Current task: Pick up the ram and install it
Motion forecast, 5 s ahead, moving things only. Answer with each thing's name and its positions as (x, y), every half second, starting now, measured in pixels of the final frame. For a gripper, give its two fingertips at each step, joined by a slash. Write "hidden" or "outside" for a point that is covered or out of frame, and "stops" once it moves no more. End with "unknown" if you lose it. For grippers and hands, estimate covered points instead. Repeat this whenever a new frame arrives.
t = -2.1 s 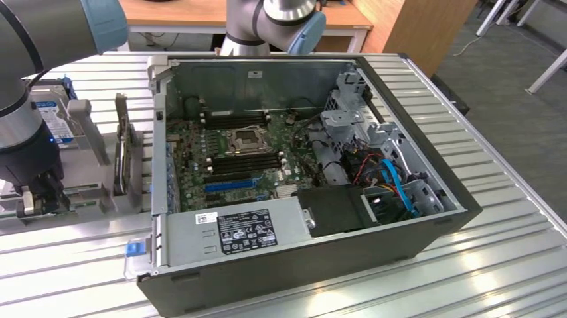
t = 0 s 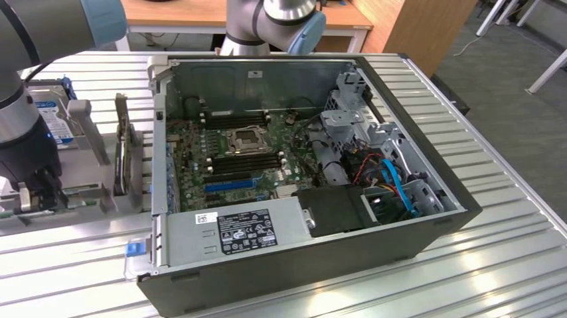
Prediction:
green RAM stick: (47, 211) (45, 209) (44, 207) (42, 204) (40, 201) (38, 199) (35, 197) (33, 194) (31, 191) (29, 188) (27, 185)
black robot gripper: (60, 209)/(61, 206) (59, 207)/(60, 204) (58, 205)/(59, 201) (56, 202)/(57, 199) (55, 199)/(55, 196) (53, 197)/(54, 193) (50, 194)/(51, 190) (48, 191)/(49, 188) (46, 188)/(47, 185) (43, 185)/(44, 182) (41, 182)/(42, 179)

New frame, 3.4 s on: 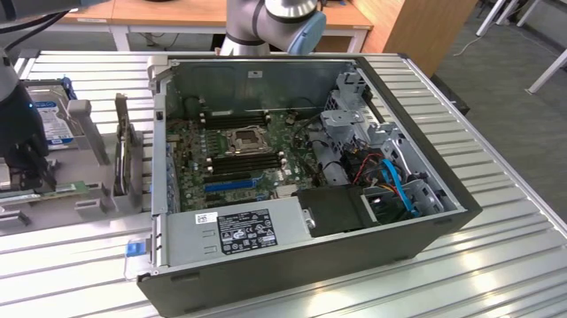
green RAM stick: (34, 194) (32, 191) (30, 189) (28, 186) (25, 183) (23, 180) (21, 177) (19, 175) (17, 172) (15, 170) (13, 167)
black robot gripper: (49, 192)/(50, 188) (46, 189)/(47, 185) (44, 186)/(45, 182) (41, 183)/(42, 180) (39, 180)/(40, 176) (36, 177)/(37, 173) (34, 174)/(35, 170) (32, 171)/(33, 168) (30, 169)/(31, 165) (28, 166)/(29, 163) (26, 164)/(27, 160)

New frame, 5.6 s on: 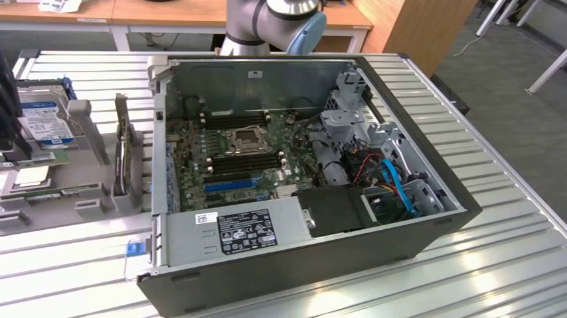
green RAM stick: (10, 164) (8, 161) (5, 158) (4, 155) (3, 152) (2, 149) (1, 146) (0, 142) (0, 139) (0, 136) (0, 133)
black robot gripper: (23, 160)/(24, 156) (21, 157)/(22, 153) (19, 154)/(20, 150) (16, 151)/(17, 147) (14, 148)/(15, 144) (11, 144)/(12, 141) (9, 141)/(10, 138) (6, 138)/(7, 134) (4, 135)/(5, 131) (2, 131)/(3, 128) (1, 128)/(2, 125)

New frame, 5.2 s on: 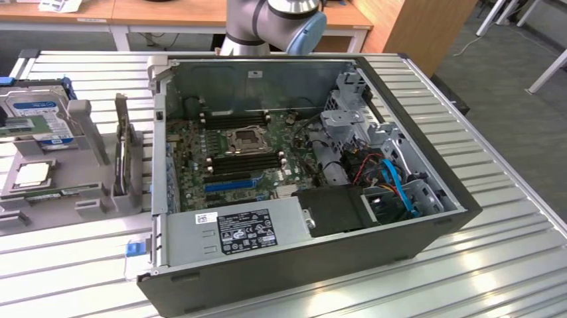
green RAM stick: (0, 132) (0, 130) (0, 128) (0, 128) (0, 127) (0, 127) (3, 126) (9, 126) (15, 125) (22, 125) (28, 125)
black robot gripper: (0, 127)/(1, 124) (0, 125)/(0, 122) (0, 124)/(0, 120) (0, 124)/(0, 120) (0, 123)/(1, 119) (5, 122)/(6, 119) (11, 122)/(13, 118) (19, 121)/(21, 118) (27, 121)/(29, 117) (35, 121)/(36, 117) (43, 120)/(44, 117)

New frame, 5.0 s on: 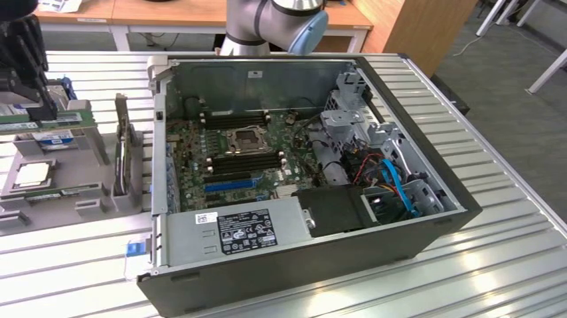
green RAM stick: (28, 125) (37, 124) (45, 123) (51, 122) (60, 122) (71, 121) (79, 120) (89, 120) (99, 119) (109, 118) (118, 118)
black robot gripper: (43, 120)/(44, 117) (52, 120)/(54, 116) (62, 119)/(63, 115) (69, 118)/(71, 115) (79, 118)/(81, 115) (90, 117)/(92, 114) (99, 117)/(101, 113) (109, 116)/(110, 113) (118, 116)/(119, 112) (128, 115)/(129, 111) (137, 115)/(138, 111)

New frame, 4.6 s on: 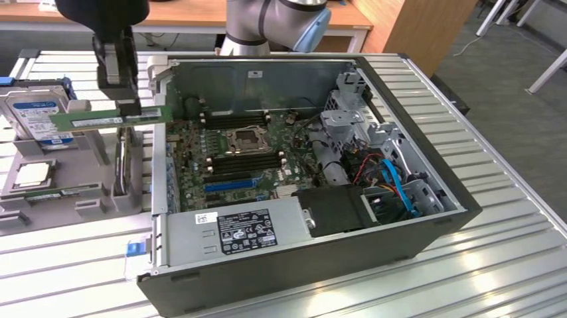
green RAM stick: (112, 118) (119, 118) (129, 117) (137, 117) (147, 116) (157, 116) (166, 115) (177, 114) (186, 114) (198, 113) (208, 113)
black robot gripper: (130, 115)/(131, 111) (138, 115)/(139, 111) (149, 114)/(150, 111) (157, 114)/(158, 110) (167, 113)/(167, 109) (176, 112)/(176, 109) (185, 112)/(185, 109) (196, 112)/(196, 108) (205, 111)/(205, 108) (217, 111)/(217, 107) (227, 110)/(227, 106)

